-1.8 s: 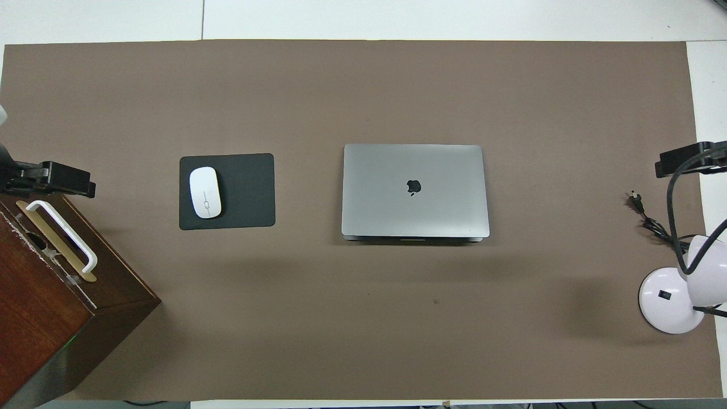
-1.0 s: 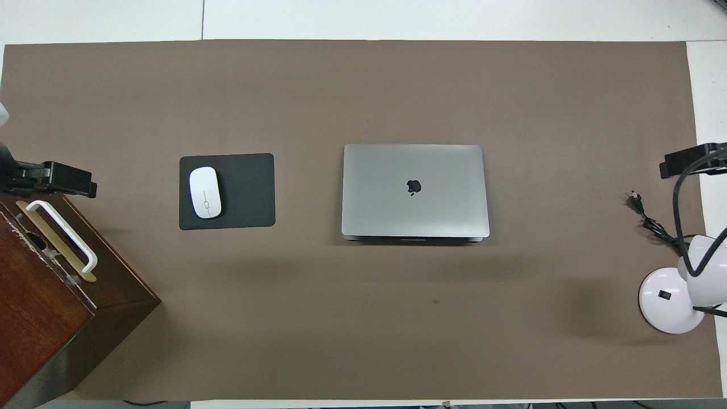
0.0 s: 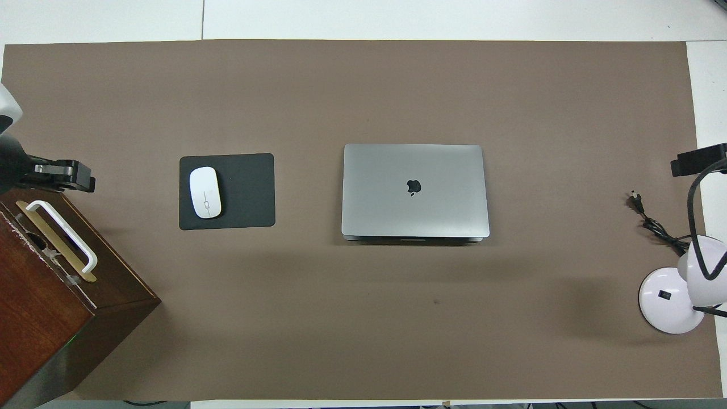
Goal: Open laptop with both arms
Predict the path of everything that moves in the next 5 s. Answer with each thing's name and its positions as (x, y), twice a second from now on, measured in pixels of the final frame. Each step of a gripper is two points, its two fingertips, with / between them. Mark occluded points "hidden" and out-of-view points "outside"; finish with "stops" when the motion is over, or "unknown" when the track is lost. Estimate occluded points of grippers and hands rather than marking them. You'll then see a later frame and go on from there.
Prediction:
robot's left gripper: (89, 184)/(59, 183) (71, 175)/(70, 175) (82, 166)/(81, 165) (134, 169)/(133, 169) (181, 197)/(180, 197) (231, 217)/(231, 217) (271, 235)/(271, 234) (301, 238)/(301, 238) (324, 246)/(324, 246) (336, 252)/(336, 252) (341, 249)/(340, 249)
robot's right gripper: outside/(679, 167) outside/(665, 161) (702, 159)/(643, 163) (662, 169)/(611, 166) (587, 185)/(548, 171) (534, 201)/(504, 180) (493, 225)/(470, 200) (476, 247)/(457, 219) (460, 262)/(442, 233) (460, 259)/(442, 232) (457, 248)/(438, 220)

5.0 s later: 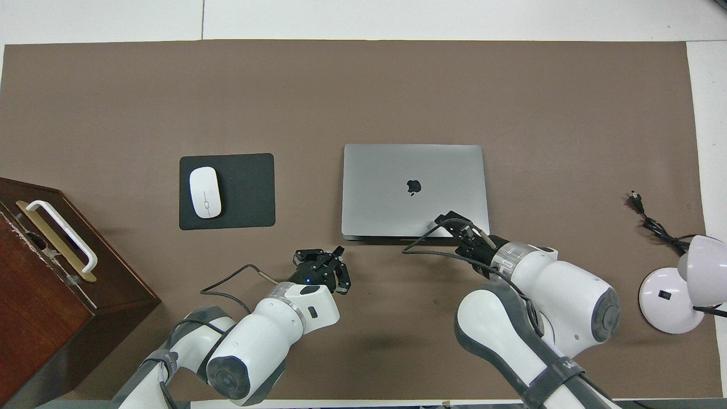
silver laptop: (415, 192) (415, 192) (415, 192) (415, 192) (415, 192) (416, 192) (417, 192) (418, 191) (416, 191) (418, 171) (419, 163)
robot's left gripper: (341, 249)/(341, 248) (346, 242)/(346, 241) (350, 236)/(350, 236) (352, 230)/(352, 230) (351, 227)/(351, 227) stops
robot's right gripper: (457, 248)/(438, 220) (456, 245)/(437, 218) (456, 245)/(437, 218) (456, 245)/(437, 218) (454, 240)/(435, 212) (450, 232)/(430, 204) (438, 215)/(419, 187) (428, 187)/(408, 157) (432, 150)/(413, 119) (435, 111)/(418, 76) (447, 81)/(432, 43)

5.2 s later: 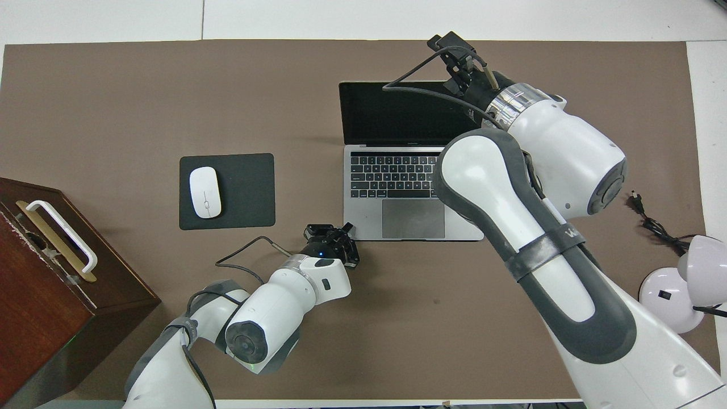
robot's left gripper: (349, 225)/(349, 224) (349, 225)/(349, 224) (346, 221)/(346, 221) (342, 214)/(341, 214) (325, 210)/(325, 210) (294, 200)/(294, 200) (244, 191)/(238, 190) (221, 197)/(187, 189) (157, 193)/(103, 191) (104, 195)/(44, 196) (67, 197)/(1, 201)
robot's right gripper: (445, 80)/(431, 41) (395, 80)/(383, 34) outside outside (687, 23)/(625, 17) (726, 147)/(651, 152) (718, 221)/(649, 221) (718, 202)/(649, 201) (720, 187)/(651, 186) outside/(656, 174) outside/(662, 162)

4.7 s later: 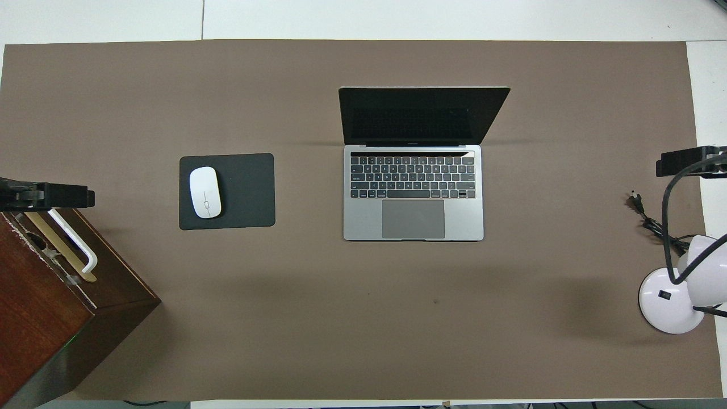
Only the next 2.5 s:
robot's left gripper: (87, 197)/(24, 199) (70, 200)/(4, 203) (81, 217)/(18, 221) stops
robot's right gripper: outside/(663, 168) outside/(660, 161) (711, 179)/(644, 180) (683, 181)/(621, 179) (687, 180)/(624, 179) (690, 180)/(626, 179)

